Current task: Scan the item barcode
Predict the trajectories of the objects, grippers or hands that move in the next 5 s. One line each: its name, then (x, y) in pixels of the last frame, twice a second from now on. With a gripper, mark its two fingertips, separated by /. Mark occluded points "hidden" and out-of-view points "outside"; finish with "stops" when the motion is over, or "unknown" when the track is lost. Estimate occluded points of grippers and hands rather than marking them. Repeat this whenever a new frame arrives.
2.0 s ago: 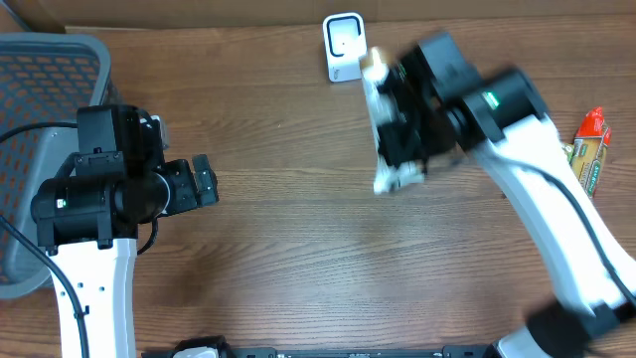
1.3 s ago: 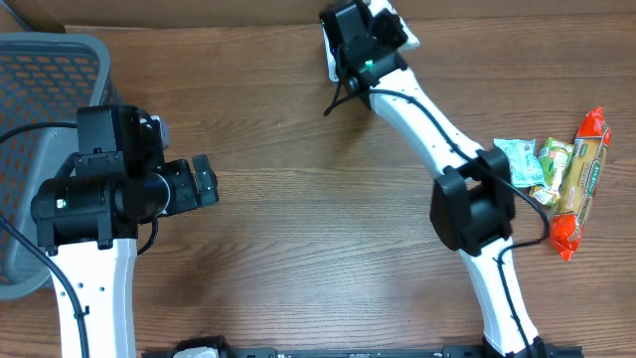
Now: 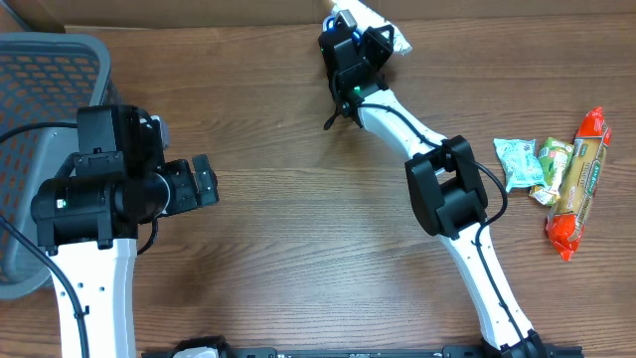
white tube with gold cap: (372, 23) (366, 32) hidden (492, 107) (476, 124) (460, 141) stops
robot's right gripper: (391, 33)/(392, 32) (388, 52)/(389, 50) (441, 73)/(444, 72) (497, 149)/(499, 150) (486, 147)/(519, 167) (502, 147)/(544, 164) (508, 217)/(567, 234) (515, 177)/(579, 182) (488, 177)/(548, 163) (474, 195)/(526, 193) (467, 201)/(517, 200)

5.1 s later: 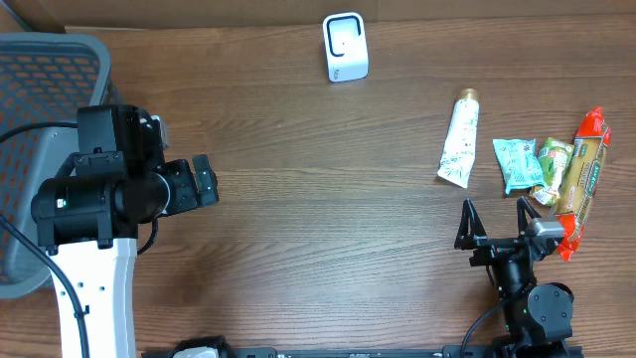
robot's left gripper: (157, 197)/(213, 180) (157, 197)/(213, 180) (157, 197)/(213, 180) (155, 197)/(212, 179) (99, 142)/(168, 127) (128, 176)/(191, 169) (155, 199)/(211, 193) (177, 215)/(225, 206) stops

